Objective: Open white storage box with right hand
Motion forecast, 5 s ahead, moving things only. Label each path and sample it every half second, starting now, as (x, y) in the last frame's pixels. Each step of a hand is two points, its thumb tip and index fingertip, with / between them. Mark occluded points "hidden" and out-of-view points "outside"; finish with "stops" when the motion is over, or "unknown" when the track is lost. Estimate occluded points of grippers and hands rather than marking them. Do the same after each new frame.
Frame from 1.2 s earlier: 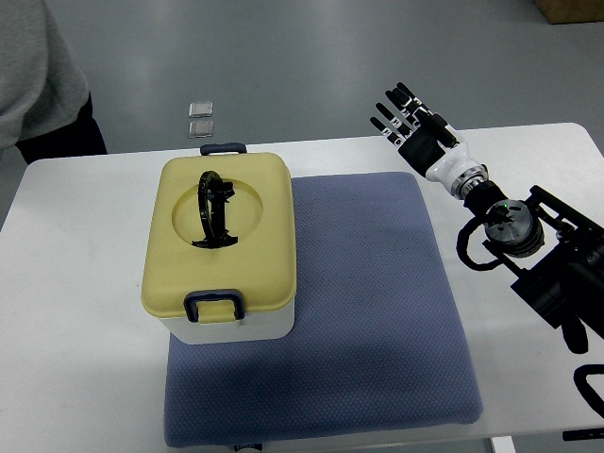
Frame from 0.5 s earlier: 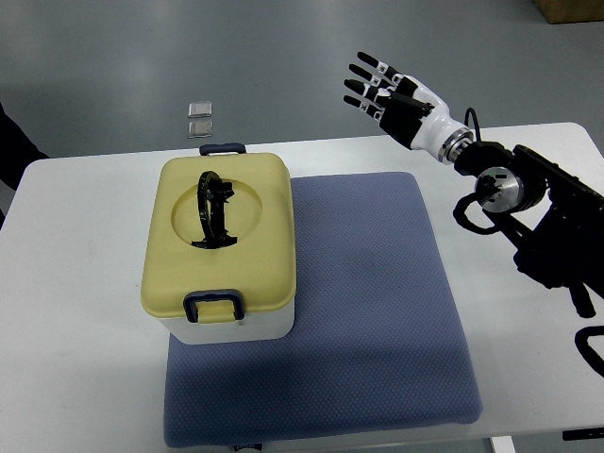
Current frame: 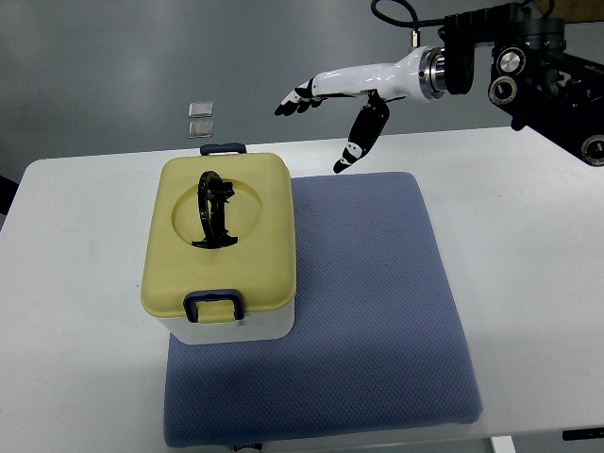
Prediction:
yellow lid with black handle: (221, 233) (221, 233) (221, 233) (221, 233) (221, 233) (197, 222) (231, 173) (370, 141) (411, 184) (391, 221) (377, 242)
white and black robot hand: (336, 170)/(277, 113) (297, 180)/(230, 126) (258, 190)/(184, 138) (237, 200)/(161, 150) (219, 209)/(143, 161) (201, 191)/(159, 179) (247, 128)/(220, 128) (379, 102)/(354, 98) (424, 160)/(404, 155) (390, 197)/(372, 193) (383, 220)/(338, 173)

